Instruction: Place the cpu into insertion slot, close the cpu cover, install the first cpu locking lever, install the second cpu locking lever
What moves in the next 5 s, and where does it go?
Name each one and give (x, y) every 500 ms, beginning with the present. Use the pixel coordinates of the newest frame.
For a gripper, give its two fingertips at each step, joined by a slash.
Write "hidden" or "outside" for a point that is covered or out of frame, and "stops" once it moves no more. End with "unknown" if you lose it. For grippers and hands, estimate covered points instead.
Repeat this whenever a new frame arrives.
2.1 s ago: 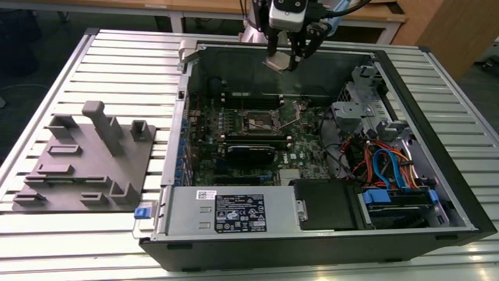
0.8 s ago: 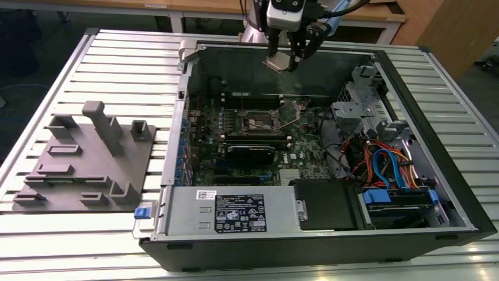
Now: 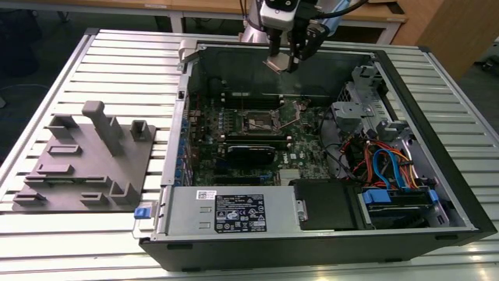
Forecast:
gripper: (289, 77)/(273, 64) (289, 78)/(274, 65) (288, 79)/(275, 65) (288, 80)/(276, 66) (287, 81)/(277, 66) (287, 81)/(277, 66) (287, 82)/(277, 67) (286, 84)/(278, 69) stops

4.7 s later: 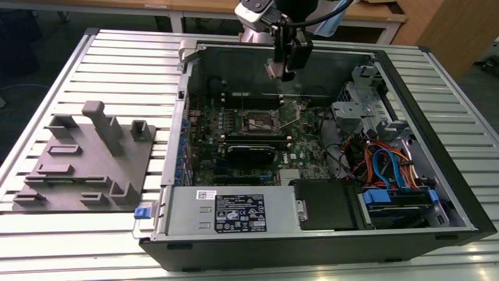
silver CPU chip: (277, 69) (276, 70) (276, 72) (276, 74) (276, 76) (276, 76) (276, 76) (275, 77) (274, 81) (274, 85) (273, 87)
gripper: (284, 86)/(278, 71) (284, 87)/(277, 72) (284, 89)/(277, 74) (283, 91)/(277, 76) (283, 92)/(278, 77) (283, 93)/(278, 77) (283, 93)/(278, 77) (282, 94)/(277, 79) (281, 97)/(276, 82) (279, 101)/(276, 85) (279, 103)/(275, 88)

